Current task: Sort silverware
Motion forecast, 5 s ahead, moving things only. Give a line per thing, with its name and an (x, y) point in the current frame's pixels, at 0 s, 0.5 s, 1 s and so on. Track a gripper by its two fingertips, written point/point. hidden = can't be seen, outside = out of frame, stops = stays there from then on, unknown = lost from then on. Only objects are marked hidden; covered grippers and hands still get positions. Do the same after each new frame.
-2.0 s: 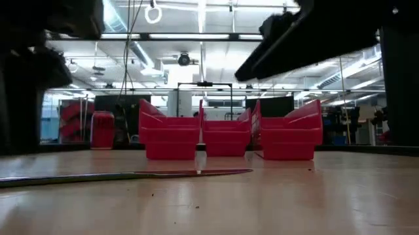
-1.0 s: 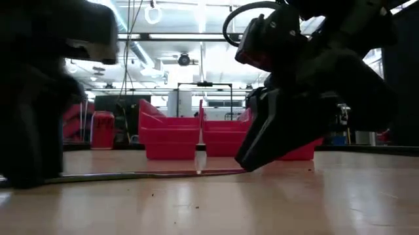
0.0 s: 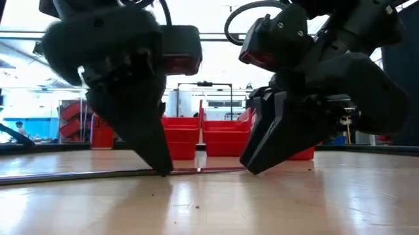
iridescent table knife: (108, 175) (124, 181) (124, 181) (121, 182) (116, 182) (115, 182) (114, 182) (110, 182) (105, 178) (138, 181) (271, 194)
left gripper: (164, 176)/(168, 173) (196, 149)/(192, 149) (212, 171)/(208, 174) (224, 173)/(219, 174) (211, 166)/(208, 166) (204, 170)/(201, 170) (202, 173)/(198, 172) (203, 172)/(199, 172) (202, 172)/(198, 171) (203, 172)/(197, 171) (207, 174)/(195, 170)
right gripper: (253, 174)/(242, 163) (282, 170)/(265, 161) (276, 172)/(266, 164) (249, 168)/(245, 163) (278, 156)/(270, 150) (261, 169)/(254, 163) (229, 176)/(223, 171) (221, 172)/(216, 167) (215, 161)/(208, 155) (217, 162)/(210, 154) (222, 164)/(213, 148)

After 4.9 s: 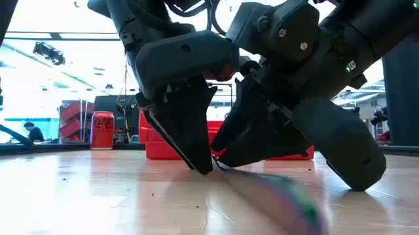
iridescent table knife: (270, 194) (278, 196) (283, 198) (287, 199) (274, 198) (261, 201) (308, 202) (316, 204) (240, 194) (163, 185) (118, 180)
left gripper: (207, 174)/(195, 170) (206, 174)/(195, 170) (206, 175)/(194, 170) (210, 177)/(202, 173) (209, 178)/(203, 174) (211, 178)/(206, 176) (233, 180)/(227, 178) (236, 180)/(229, 178) (229, 164)/(224, 162) (223, 148)/(218, 147) (217, 139)/(213, 139)
right gripper: (223, 164)/(214, 148) (222, 164)/(211, 146) (223, 164)/(209, 143) (227, 167)/(211, 144) (232, 172)/(215, 142) (236, 174)/(220, 143) (251, 166)/(229, 144) (252, 166)/(232, 144) (244, 168)/(229, 151) (236, 170)/(227, 159) (235, 171)/(229, 163)

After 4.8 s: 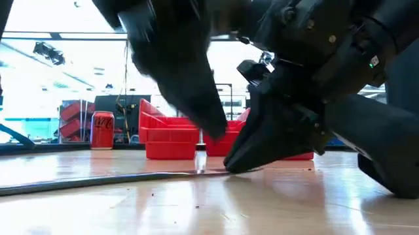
iridescent table knife: (118, 180) (118, 180) (118, 180) (118, 180) (117, 180) (141, 188) (179, 201) (178, 204) (178, 203) (178, 203) (168, 204)
left gripper: (219, 138)/(215, 138) (214, 140)/(210, 141) (209, 143)/(205, 145) (204, 146)/(200, 149) (202, 157)/(197, 160) (203, 167)/(197, 172) (204, 167)/(198, 174) (204, 167)/(198, 174) (201, 166)/(195, 172) (198, 165)/(192, 171) (211, 166)/(204, 172)
right gripper: (231, 171)/(225, 163) (240, 170)/(234, 162) (248, 169)/(242, 161) (257, 168)/(251, 160) (242, 178)/(236, 171) (231, 172)/(226, 166) (223, 168)/(218, 160) (222, 172)/(215, 163) (226, 173)/(220, 165) (231, 173)/(224, 166) (231, 174)/(226, 167)

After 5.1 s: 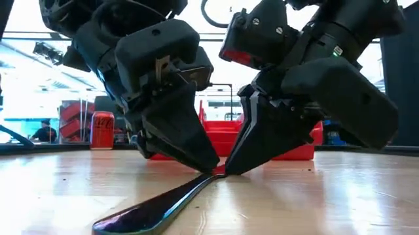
iridescent table knife: (165, 204) (148, 204) (157, 203) (149, 202) (141, 202) (130, 199) (122, 195) (153, 203) (160, 203) stops
right gripper: (231, 174)/(226, 168) (228, 173)/(222, 164) (238, 150)/(232, 143) (236, 159)/(231, 152) (235, 167)/(229, 160) (231, 173)/(225, 166) (219, 163)/(215, 157) (208, 137)/(204, 131) (238, 147)/(232, 140) (273, 175)/(265, 167) (241, 171)/(236, 164)

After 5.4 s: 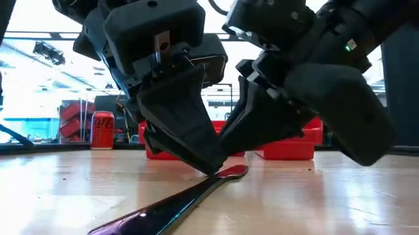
iridescent table knife: (174, 206) (237, 203) (301, 200) (322, 198) (324, 198) (221, 201) (131, 197) (110, 183) (108, 176) (108, 176) (124, 176)
left gripper: (222, 165)/(213, 176) (221, 165)/(212, 176) (220, 166)/(211, 176) (220, 166)/(211, 176) (223, 164)/(213, 172) (224, 164)/(214, 172) (225, 165)/(216, 172) (213, 149)/(205, 156) (186, 127)/(181, 132) (141, 140)/(138, 142) (103, 161)/(106, 158)
right gripper: (221, 155)/(217, 148) (224, 162)/(219, 155) (227, 170)/(222, 163) (225, 164)/(221, 157) (251, 170)/(245, 164) (247, 173)/(241, 168) (236, 175)/(230, 170) (229, 169)/(223, 163) (221, 137)/(215, 128) (217, 108)/(209, 99) (223, 118)/(214, 108)

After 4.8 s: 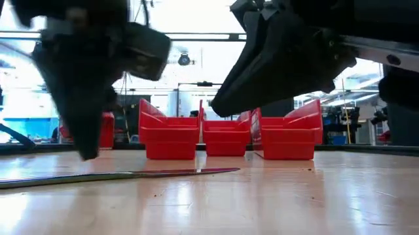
iridescent table knife: (108, 176) (148, 176) (188, 176) (200, 174) (205, 173) (210, 171) (211, 171) (210, 173) (232, 184) (328, 206) (331, 206)
left gripper: (89, 159)/(92, 155) (124, 166)/(127, 163) (159, 173)/(162, 170) (189, 166)/(190, 165) (217, 157)/(217, 157) (246, 147)/(243, 149) (253, 142)/(249, 144) (248, 152)/(246, 151) (248, 175)/(242, 175) (259, 179)/(253, 182) (270, 183)/(262, 187)
right gripper: (221, 116)/(212, 106) (225, 121)/(216, 111) (228, 126)/(219, 116) (246, 139)/(237, 130) (267, 154)/(259, 146) (288, 169)/(281, 163) (292, 172)/(286, 166) (296, 173)/(289, 166) (307, 175)/(300, 168) (321, 181)/(312, 172) (382, 199)/(368, 190)

